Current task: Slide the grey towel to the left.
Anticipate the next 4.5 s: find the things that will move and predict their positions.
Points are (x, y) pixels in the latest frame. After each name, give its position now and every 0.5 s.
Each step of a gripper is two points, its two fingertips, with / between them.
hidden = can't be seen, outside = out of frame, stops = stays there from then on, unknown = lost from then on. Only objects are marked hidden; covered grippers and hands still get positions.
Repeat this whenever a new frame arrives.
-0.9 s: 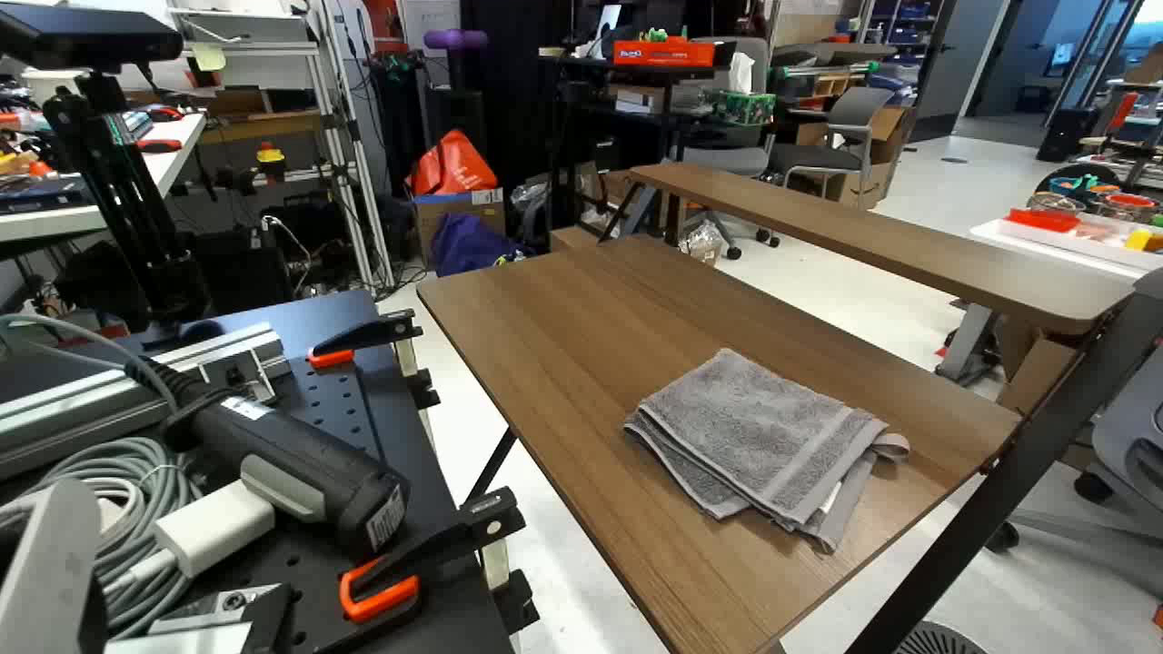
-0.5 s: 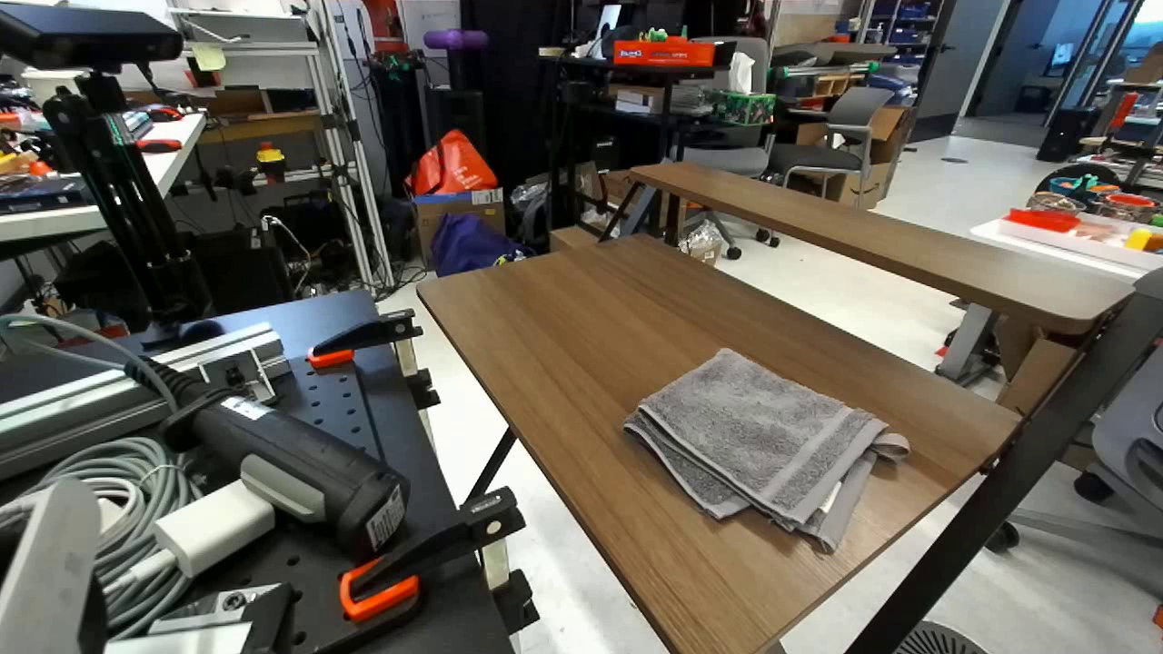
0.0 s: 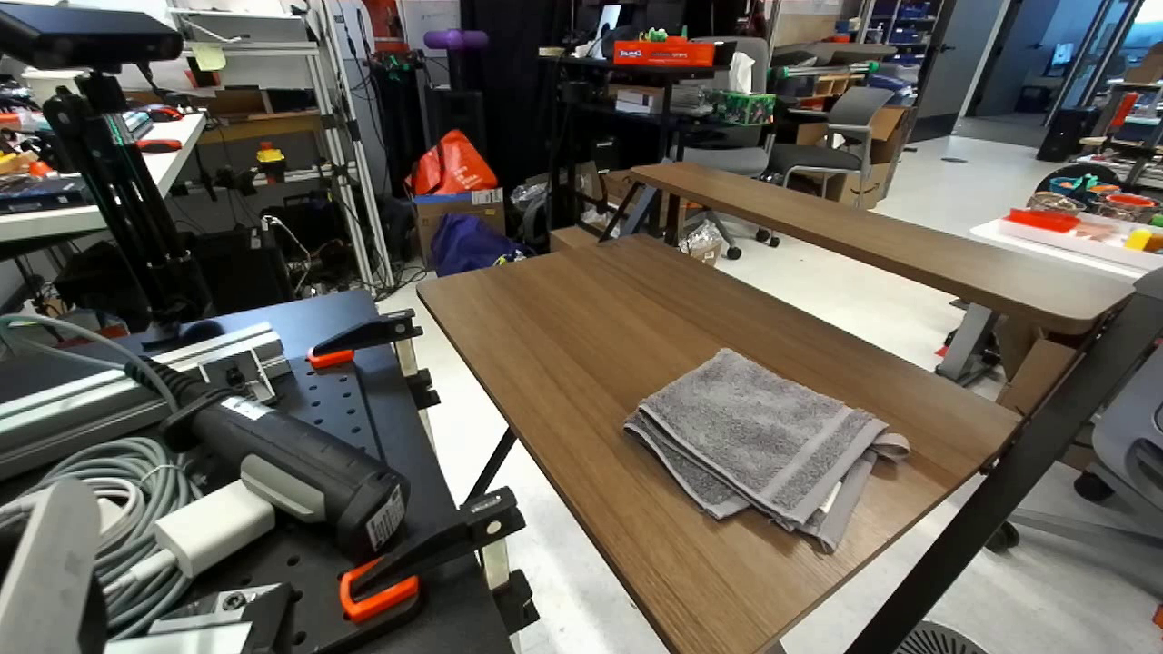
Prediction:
grey folded towel: (765, 445) (765, 445) (765, 445) (765, 445) (765, 445) (765, 445) (761, 439) (735, 402) (679, 342) (640, 309)
gripper: outside outside (607, 96)/(564, 82) (700, 251)/(656, 210) (747, 374)/(707, 316) (777, 447)/(740, 377) (766, 471)/(732, 402) (739, 441)/(706, 384) (677, 374)/(648, 334) (648, 330)/(618, 298)

